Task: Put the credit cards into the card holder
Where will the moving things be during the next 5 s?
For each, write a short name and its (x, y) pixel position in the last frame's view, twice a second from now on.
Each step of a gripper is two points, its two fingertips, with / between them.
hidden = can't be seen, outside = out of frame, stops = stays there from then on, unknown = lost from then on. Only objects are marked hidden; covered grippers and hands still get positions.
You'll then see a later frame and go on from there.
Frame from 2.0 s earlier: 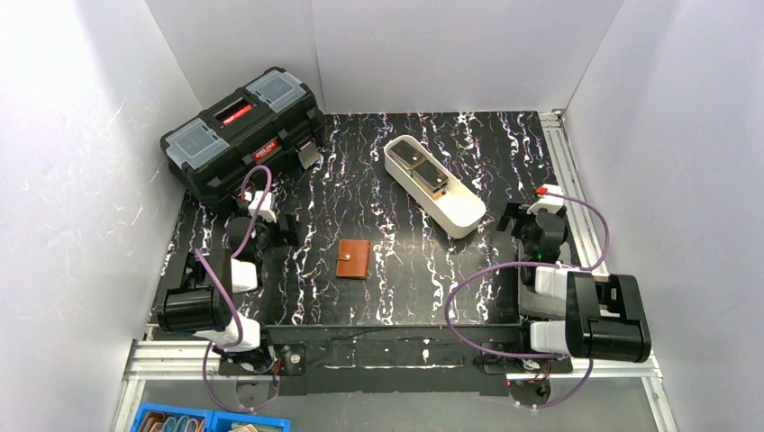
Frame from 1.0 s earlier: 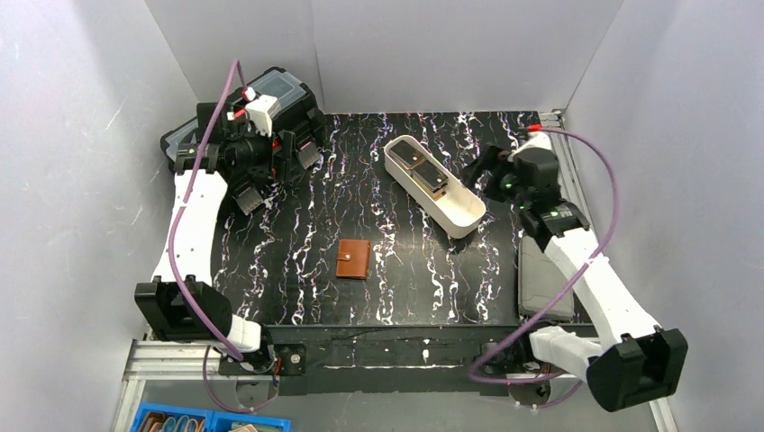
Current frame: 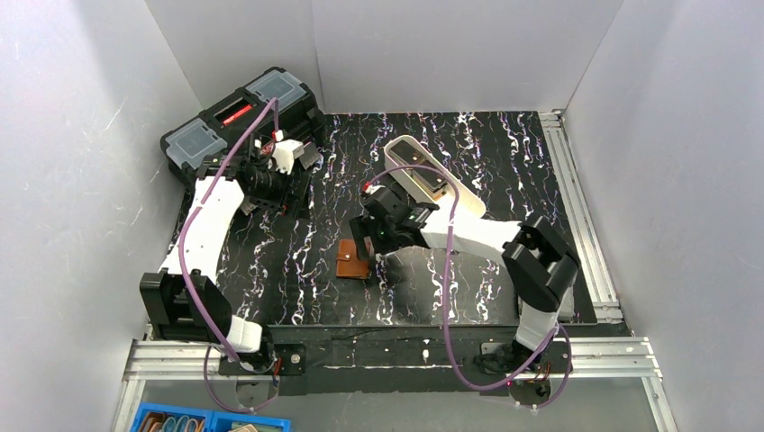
brown leather card holder: (353, 259) (353, 259) (353, 259) (349, 256) (346, 252) (347, 252) (347, 252) (347, 252) (347, 252) (349, 249) (347, 229)
robot's left gripper: (281, 206)/(308, 218) (276, 205)/(303, 219) (273, 207)/(301, 221) (273, 207)/(301, 221) (273, 209)/(300, 224) (273, 214)/(299, 229) (300, 234)/(309, 268) (329, 235)/(328, 269) (337, 245)/(330, 268) (333, 250)/(333, 250) (335, 212)/(335, 212)
robot's right gripper: (358, 256)/(387, 248) (346, 273)/(376, 260) (338, 270)/(367, 255) (366, 269)/(396, 257) (365, 238)/(391, 228) (353, 251)/(372, 241) (352, 260)/(369, 251) (364, 245)/(382, 239) (354, 247)/(369, 243) (350, 248)/(362, 246) (354, 242)/(364, 245)

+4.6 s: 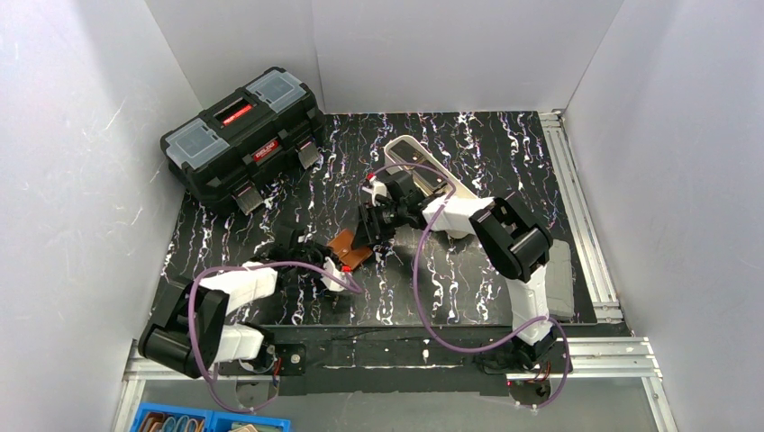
brown leather card holder: (350, 248) (345, 222) (345, 205) (345, 196) (345, 196) (343, 196) (344, 196) (347, 200) (353, 201) (359, 201) (355, 207)
robot's left gripper: (333, 251)/(333, 251) (335, 212)/(335, 212) (332, 197)/(332, 197) (327, 195)/(327, 195) (329, 194)/(329, 194) (328, 189)/(328, 189) (329, 189)/(329, 189) (328, 193)/(328, 193) (321, 178)/(321, 211) (309, 169)/(321, 191) (330, 188)/(334, 205)
robot's right gripper: (350, 248)/(362, 246) (354, 243)/(364, 245) (357, 224)/(360, 232) (362, 206)/(360, 214) (364, 213)/(360, 221) (362, 204)/(357, 212) (353, 198)/(349, 205) (358, 202)/(356, 205) (365, 197)/(365, 198) (374, 197)/(374, 197) (359, 209)/(359, 209)

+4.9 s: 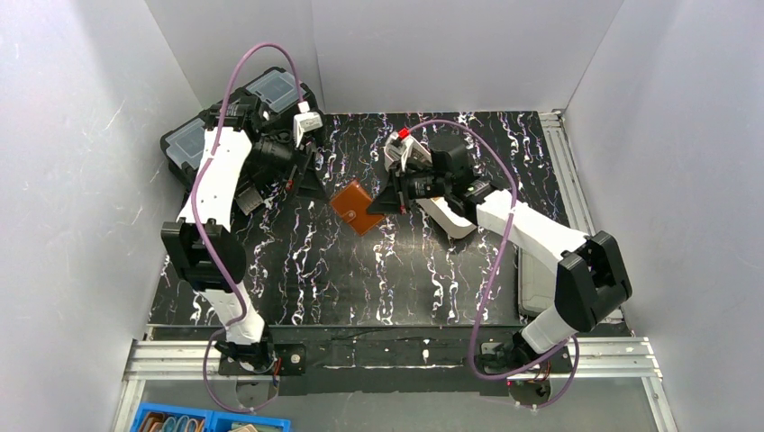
brown leather card holder: (357, 208) (350, 206) (348, 208) (352, 207) (353, 203) (359, 182) (358, 171) (352, 168) (349, 166) stops
robot's left gripper: (322, 185)/(329, 200) (333, 196)/(335, 214) (333, 202)/(333, 203) (337, 202)/(337, 202) (339, 188)/(339, 189) (310, 176)/(322, 191) (333, 185)/(343, 204) (325, 168)/(333, 186) (328, 164)/(335, 181) (328, 164)/(333, 177) (330, 164)/(333, 172)
robot's right gripper: (367, 209)/(367, 209) (358, 208)/(358, 207) (357, 210)/(357, 210) (350, 216)/(351, 210) (352, 210)/(352, 210) (363, 186)/(364, 185) (356, 178)/(357, 178) (347, 172)/(348, 172) (343, 177)/(343, 176) stops

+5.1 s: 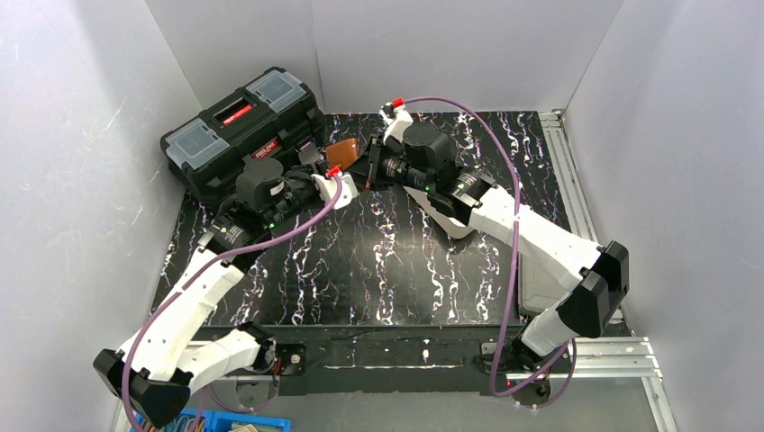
brown leather card holder: (345, 164) (347, 158) (349, 162) (352, 173) (354, 176) (356, 179) stops
robot's left gripper: (330, 164)/(333, 172) (333, 165)/(333, 165) (332, 166)/(332, 166) (328, 165)/(329, 165) (311, 152)/(341, 184) (335, 169)/(359, 196) (315, 155)/(335, 171) (325, 162)/(345, 177) (323, 174)/(340, 190) (319, 176)/(332, 187) (320, 176)/(331, 185)
robot's right gripper: (338, 177)/(339, 177) (337, 170)/(337, 171) (341, 176)/(341, 176) (350, 181)/(350, 181) (360, 186)/(361, 186) (353, 191)/(354, 190) stops

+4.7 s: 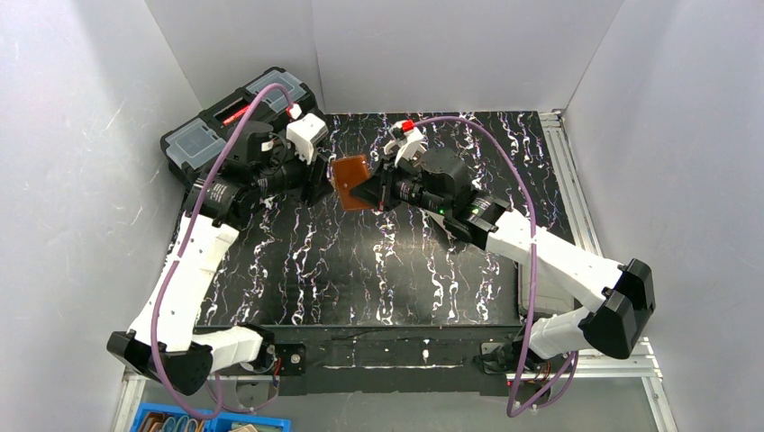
brown leather card holder: (352, 183) (352, 181) (352, 179) (349, 182) (345, 185) (342, 187) (339, 190) (341, 211) (351, 209) (357, 198) (358, 197)
robot's left gripper: (318, 175)/(331, 186) (320, 176)/(330, 185) (319, 175)/(331, 185) (322, 177)/(334, 191) (324, 185)/(332, 200) (326, 202)/(326, 202) (326, 200)/(326, 200) (326, 218)/(326, 218) (350, 203)/(350, 203) stops
robot's right gripper: (351, 191)/(352, 191) (352, 190)/(353, 189) (350, 187)/(350, 187) (347, 190)/(348, 190) (344, 197)/(344, 196) (338, 198)/(339, 197) (345, 197)/(358, 193) (364, 199)/(381, 193) (389, 214)/(406, 212) (375, 202)/(385, 205) (368, 191)/(374, 196)

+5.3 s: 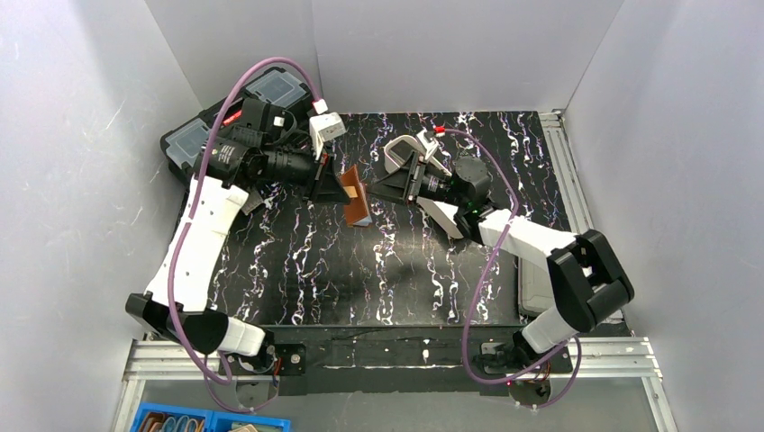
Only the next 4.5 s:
brown leather card holder: (357, 197) (356, 192) (356, 192) (354, 195) (354, 189) (358, 190) (363, 191) (363, 202) (364, 214) (364, 225)
robot's left gripper: (351, 199)/(351, 199) (350, 194)/(350, 194) (350, 193)/(350, 193) (348, 197)/(348, 197) (348, 190)/(348, 190) (348, 190)/(348, 190) (342, 200)/(342, 200) (320, 203)/(331, 218) (331, 152)/(342, 176) (345, 198)/(352, 214)
robot's right gripper: (366, 188)/(369, 193) (365, 191)/(366, 198) (364, 189)/(365, 195) (364, 185)/(363, 192) (360, 190)/(359, 200) (363, 189)/(358, 196) (373, 187)/(373, 187) (391, 178)/(391, 178) (384, 205)/(384, 204) (375, 215)/(375, 215)

